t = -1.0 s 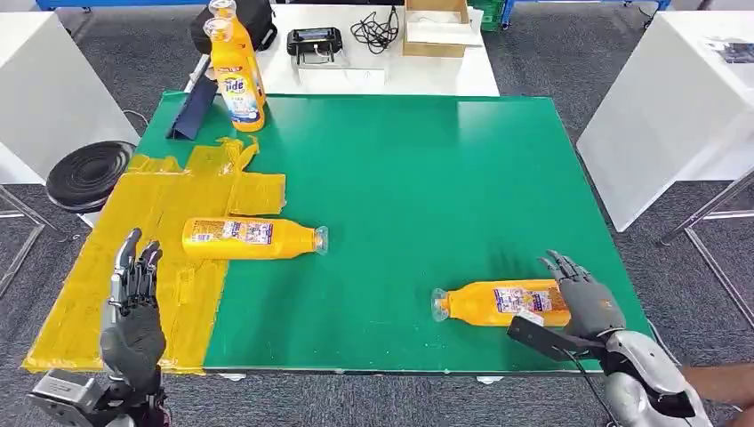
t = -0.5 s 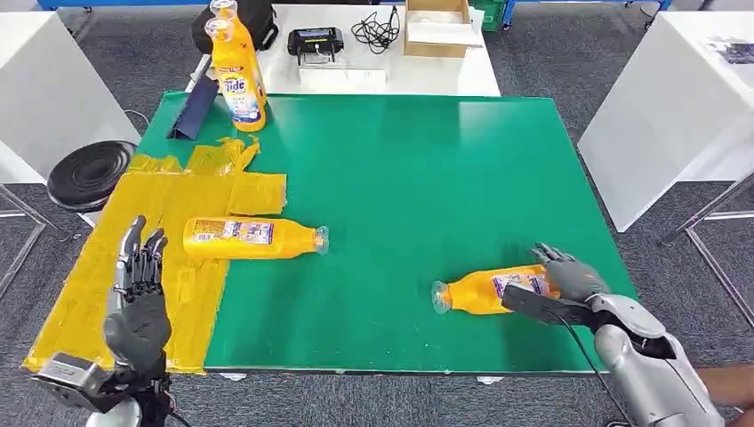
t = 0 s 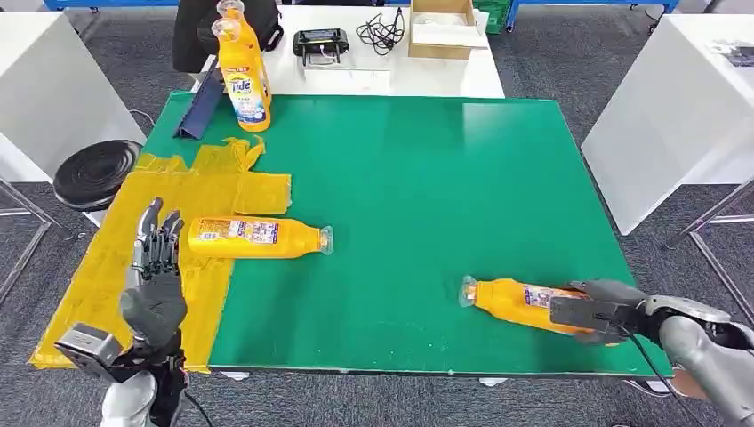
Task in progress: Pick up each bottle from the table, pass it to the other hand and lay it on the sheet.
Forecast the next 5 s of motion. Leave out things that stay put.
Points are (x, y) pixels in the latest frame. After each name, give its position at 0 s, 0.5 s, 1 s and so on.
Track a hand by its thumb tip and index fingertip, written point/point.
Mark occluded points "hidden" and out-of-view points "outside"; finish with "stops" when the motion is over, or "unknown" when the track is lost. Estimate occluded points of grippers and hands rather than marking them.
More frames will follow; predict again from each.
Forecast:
orange detergent bottle: (536, 307) (497, 276) (377, 236) (306, 244) (268, 282) (254, 301) (259, 305) (263, 306) (234, 265) (199, 278) (203, 272)
orange detergent bottle: (251, 238) (251, 238) (251, 238) (182, 197) (67, 128) (18, 26) (78, 17) (142, 64) (215, 94) (230, 99) (230, 99)
left robot hand: (171, 307)/(158, 199) (185, 303)/(185, 198) (235, 314)/(249, 211) (262, 324)/(265, 228) (274, 333)/(250, 247) (285, 336)/(252, 244) (292, 337)/(270, 263) (298, 327)/(276, 267) (251, 291)/(233, 230) (217, 303)/(226, 241) (201, 299)/(211, 225)
right robot hand: (568, 334)/(568, 284) (527, 308)/(529, 265) (395, 289)/(411, 236) (318, 301)/(340, 247) (278, 333)/(299, 285) (265, 347)/(285, 302) (270, 351)/(290, 302) (280, 357)/(295, 258) (308, 331)/(335, 214) (320, 332)/(352, 200) (331, 330)/(365, 197)
human hand on the left: outside (66, 26)/(64, 39) (186, 157)/(193, 176) outside outside (14, 1)/(55, 7) outside (127, 17)/(153, 42) (196, 50)/(219, 68) (215, 59)/(237, 75) (199, 92)/(218, 107)
human hand on the right: outside (154, 4)/(168, 5) (138, 10)/(153, 18) (117, 28)/(132, 41) (91, 54)/(108, 70) (73, 25)/(87, 36) (99, 10)/(107, 20) outside outside outside outside

